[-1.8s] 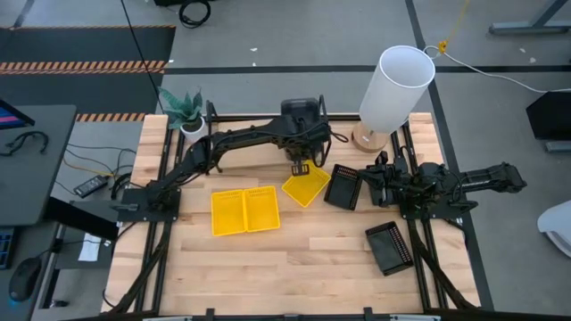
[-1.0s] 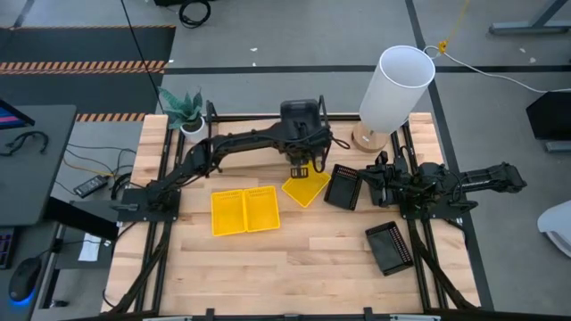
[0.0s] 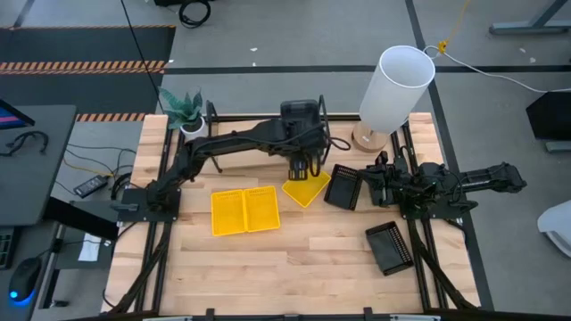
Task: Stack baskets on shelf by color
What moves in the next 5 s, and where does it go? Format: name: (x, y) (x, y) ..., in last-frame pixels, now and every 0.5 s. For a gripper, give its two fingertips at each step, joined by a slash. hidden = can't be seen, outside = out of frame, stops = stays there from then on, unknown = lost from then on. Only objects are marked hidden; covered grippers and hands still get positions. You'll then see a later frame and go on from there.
yellow plastic basket: (306, 184) (306, 184) (306, 184) (306, 184) (306, 183) (305, 184) (298, 189) (291, 194) (284, 198) (277, 199) (269, 201)
robot's left gripper: (305, 147)/(305, 160) (298, 183)/(296, 194) (301, 197)/(297, 206) (301, 198)/(297, 207) (302, 197)/(300, 204) (299, 202)/(299, 202) (301, 212)/(301, 212) (297, 220)/(297, 221) (288, 218)/(288, 219) (277, 221)/(277, 222) (274, 221)/(274, 221)

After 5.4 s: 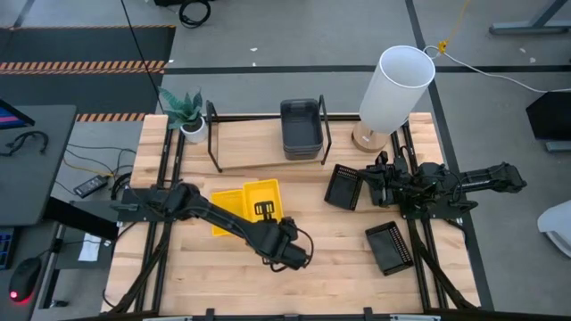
yellow plastic basket: (263, 202) (264, 207) (263, 213) stops
yellow plastic basket: (228, 212) (228, 212) (228, 212) (228, 212) (228, 212) (228, 212) (226, 211) (224, 210) (230, 209) (246, 212) (255, 214)
robot's left gripper: (270, 225)/(270, 226) (268, 228)/(268, 229) (267, 231)/(267, 237) (260, 223)/(261, 233) (234, 224)/(235, 231) (228, 228)/(230, 237) (226, 232)/(227, 235) (224, 233)/(224, 233) (231, 232)/(232, 232) (248, 239)/(248, 239) (257, 239)/(257, 239)

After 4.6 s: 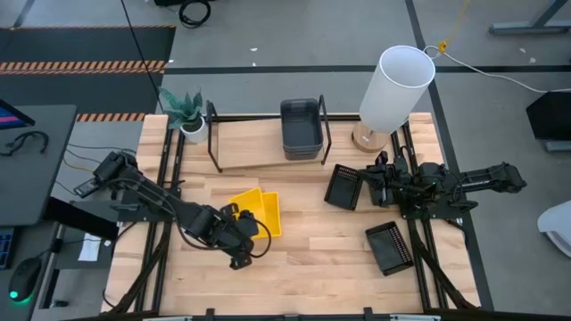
yellow plastic basket: (262, 214) (262, 214) (259, 215) (258, 217) (257, 217) (256, 215) (259, 199) (260, 171) (261, 152) (264, 148) (267, 144)
yellow plastic basket: (262, 215) (262, 215) (259, 216) (258, 218) (257, 218) (256, 216) (259, 200) (260, 172) (261, 153) (264, 149) (267, 144)
yellow plastic basket: (249, 213) (255, 214) (256, 215) (257, 217) (257, 217) (256, 215) (259, 199) (260, 170) (261, 151) (264, 147) (267, 143)
robot's left gripper: (250, 239)/(250, 239) (257, 239)/(257, 239) (256, 240)/(256, 240) (258, 234)/(262, 246) (267, 235)/(271, 247) (264, 236)/(266, 241) (258, 221)/(258, 222) (265, 192)/(265, 193) (265, 169)/(265, 170) (263, 151)/(263, 151) (270, 162)/(270, 163)

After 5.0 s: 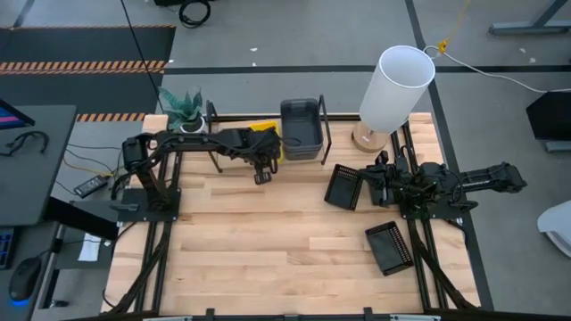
robot's left gripper: (270, 162)/(270, 163) (270, 157)/(271, 162) (270, 150)/(272, 158) (271, 147)/(273, 156) (279, 177)/(279, 188) (251, 222)/(248, 231) (229, 209)/(228, 213) (211, 195)/(211, 195) (213, 174)/(213, 175) stops
robot's right gripper: (357, 171)/(357, 170) (357, 171)/(357, 170) (357, 171)/(357, 170) (357, 171)/(357, 170) (357, 171)/(357, 170) (357, 170)/(357, 169) (357, 170)/(357, 170) (357, 170)/(357, 170) (358, 168)/(358, 167) (355, 171)/(355, 170) (356, 183)/(356, 183)

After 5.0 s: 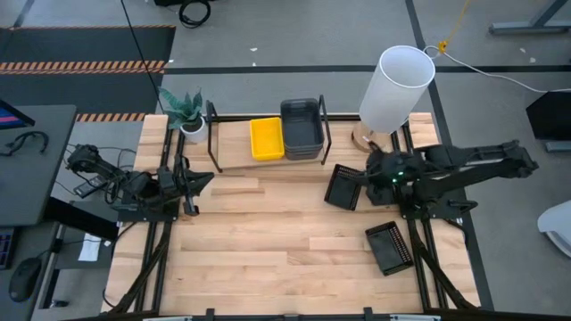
black perforated basket: (383, 185) (383, 185) (383, 185) (383, 185) (383, 185) (383, 186) (385, 188) (383, 194) (383, 224) (392, 241) (391, 244)
robot's right gripper: (356, 183)/(356, 183) (375, 196)/(375, 196) (379, 204)/(380, 198) (379, 210)/(380, 202) (376, 209)/(377, 202) (380, 208)/(380, 205) (380, 209)/(380, 209) (375, 216)/(375, 216) (379, 253)/(379, 253) (394, 268)/(394, 268) (391, 270)/(391, 270)

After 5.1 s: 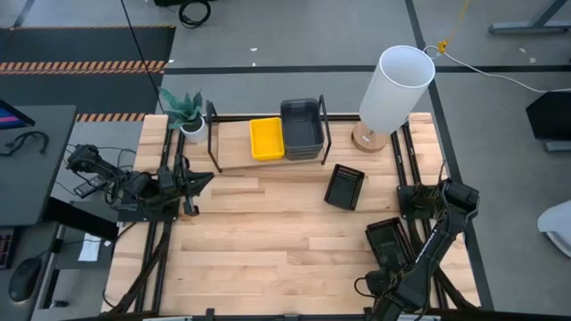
black perforated basket: (391, 244) (390, 245) (389, 247) (382, 246) (364, 245) (351, 244) (344, 244) (337, 244) stops
black perforated basket: (389, 248) (389, 248) (389, 248) (382, 247) (364, 246) (351, 245) (344, 245) (337, 245) stops
robot's right gripper: (391, 269)/(391, 269) (394, 269)/(393, 267) (397, 273)/(395, 265) (389, 259)/(387, 251) (365, 252)/(363, 246) (327, 252)/(324, 247) (333, 223)/(333, 217) (334, 209)/(337, 201) (335, 207)/(337, 197) (339, 207)/(339, 207) (332, 208)/(332, 208)

